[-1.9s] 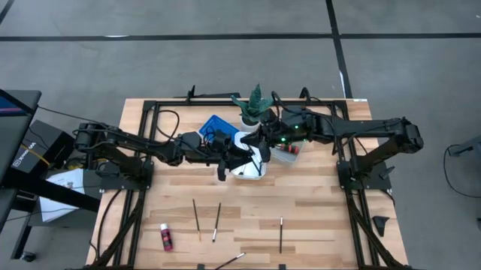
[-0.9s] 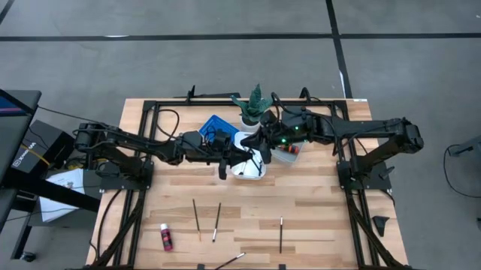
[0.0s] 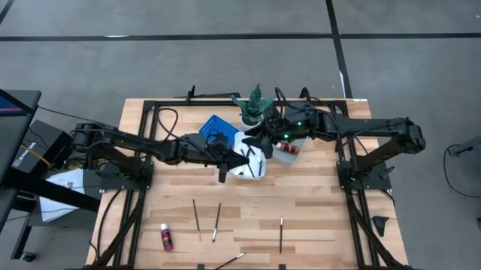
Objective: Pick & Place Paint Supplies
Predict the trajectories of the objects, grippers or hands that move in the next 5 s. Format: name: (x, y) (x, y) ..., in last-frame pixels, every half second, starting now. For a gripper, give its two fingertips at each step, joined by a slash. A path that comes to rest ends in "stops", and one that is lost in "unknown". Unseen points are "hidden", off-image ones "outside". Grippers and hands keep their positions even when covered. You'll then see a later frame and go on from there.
thin dark paintbrush: (248, 164) (243, 151) (249, 157) (249, 157) (249, 154) (248, 156) (244, 157) (244, 164) (246, 168) stops
robot's left gripper: (249, 161)/(249, 161) (244, 149)/(244, 149) (250, 153)/(250, 153) (250, 153)/(250, 153) (249, 153)/(250, 154) (249, 153)/(250, 153) (248, 152)/(251, 154) (250, 143)/(254, 146) (243, 145)/(247, 147) (228, 157)/(230, 157) (232, 159)/(236, 159)
robot's right gripper: (242, 140)/(245, 134) (243, 141)/(245, 135) (244, 143)/(246, 136) (244, 148)/(246, 141) (244, 149)/(246, 142) (244, 149)/(246, 142) (244, 150)/(246, 143) (246, 149)/(247, 142) (250, 146)/(250, 139) (253, 145)/(254, 138) (254, 146)/(254, 139)

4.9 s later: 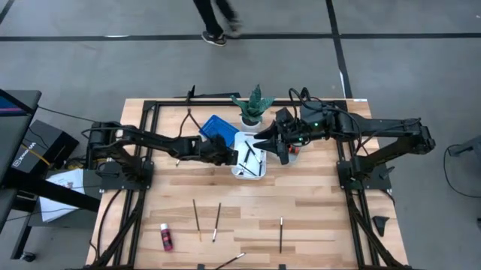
thin dark paintbrush: (246, 168) (246, 168) (246, 168) (249, 166) (253, 164) stops
robot's left gripper: (232, 159)/(236, 159) (232, 159)/(237, 159) (230, 158)/(235, 158) (234, 157)/(239, 157) (238, 152)/(243, 152) (243, 141)/(247, 144) (220, 146)/(223, 151) (214, 174)/(214, 181) (210, 185)/(210, 193) (206, 176)/(208, 183) (214, 214)/(213, 221)

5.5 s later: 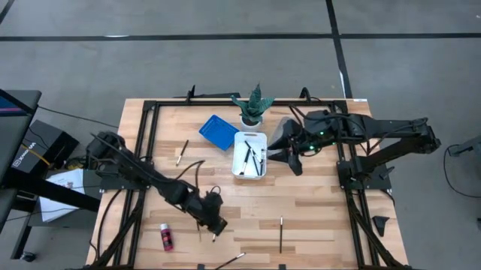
white-tipped paintbrush: (182, 153) (182, 153) (182, 153) hidden hidden hidden hidden hidden (214, 155) (237, 155) (244, 153)
robot's left gripper: (217, 227)/(221, 229) (213, 198)/(218, 197) (184, 156)/(189, 156) (172, 162)/(176, 163) (173, 165)/(177, 166) (174, 164)/(178, 165) (175, 166)/(178, 168) (187, 170)/(187, 170) (210, 175)/(210, 175) (237, 173)/(237, 173) (248, 166)/(248, 166)
robot's right gripper: (268, 158)/(268, 149) (273, 157)/(272, 148) (275, 159)/(275, 150) (277, 159)/(277, 150) (276, 155)/(277, 146) (277, 155)/(278, 147) (279, 155)/(280, 147) (279, 156)/(280, 147) (279, 156)/(280, 148) (279, 159)/(280, 150) (280, 165)/(280, 156)

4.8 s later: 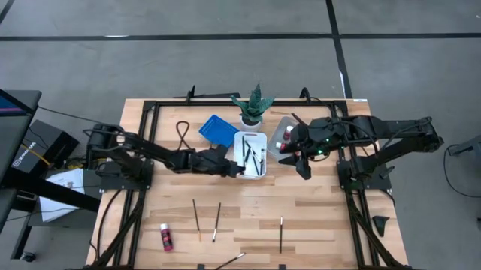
white-tipped paintbrush: (243, 151) (244, 155) (244, 160) stops
robot's left gripper: (245, 169)/(245, 169) (248, 166)/(248, 166) (247, 165)/(248, 165) (248, 163)/(251, 164) (251, 164)/(251, 166) (231, 158)/(231, 161) (223, 170)/(223, 174) (222, 174)/(221, 178) (221, 174)/(221, 179) (220, 178)/(220, 183) (220, 179)/(219, 183)
robot's right gripper: (279, 162)/(280, 154) (280, 165)/(281, 157) (280, 165)/(281, 157) (280, 168)/(281, 159) (284, 171)/(288, 164) (280, 193)/(287, 189) (280, 211)/(288, 209) (281, 216)/(290, 215) (278, 216)/(287, 216) (279, 222)/(287, 222) (278, 223)/(285, 223)

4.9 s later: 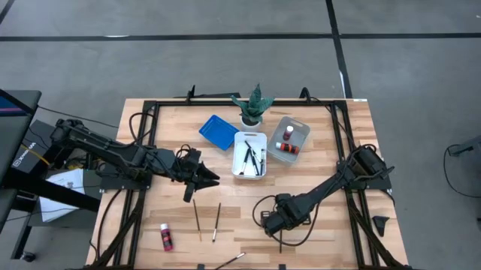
long black paintbrush: (281, 235) (281, 235) (281, 234) (280, 234) (278, 233) (274, 232) stops
robot's right gripper: (278, 222)/(286, 222) (278, 224)/(284, 224) (279, 223)/(285, 223) (281, 223)/(282, 223) (276, 217)/(276, 217) (270, 215)/(270, 215) (261, 210)/(267, 209) (263, 213)/(268, 212) (264, 212)/(270, 212) (263, 213)/(269, 213) (266, 216)/(270, 215)

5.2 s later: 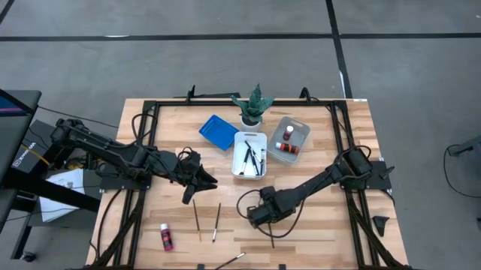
long black paintbrush: (271, 230) (259, 226) hidden hidden hidden (223, 204) (220, 202) (218, 179) (217, 152) (216, 124) (217, 126)
robot's left gripper: (218, 183)/(217, 187) (217, 185)/(216, 189) (209, 193)/(209, 198) (222, 207)/(221, 216) (225, 204)/(224, 214) (225, 207)/(225, 210) (225, 207)/(225, 208) (224, 200)/(224, 200) (218, 138)/(219, 138) (221, 126)/(221, 126) (222, 129)/(222, 129)
robot's right gripper: (268, 215)/(269, 215) (259, 211)/(259, 211) (242, 201)/(242, 201) (231, 193)/(231, 193) (225, 195)/(225, 195) (222, 194)/(222, 194) (222, 193)/(222, 193) (231, 183)/(237, 180) (262, 175)/(271, 171) (276, 168)/(285, 165) (289, 162)/(298, 160)

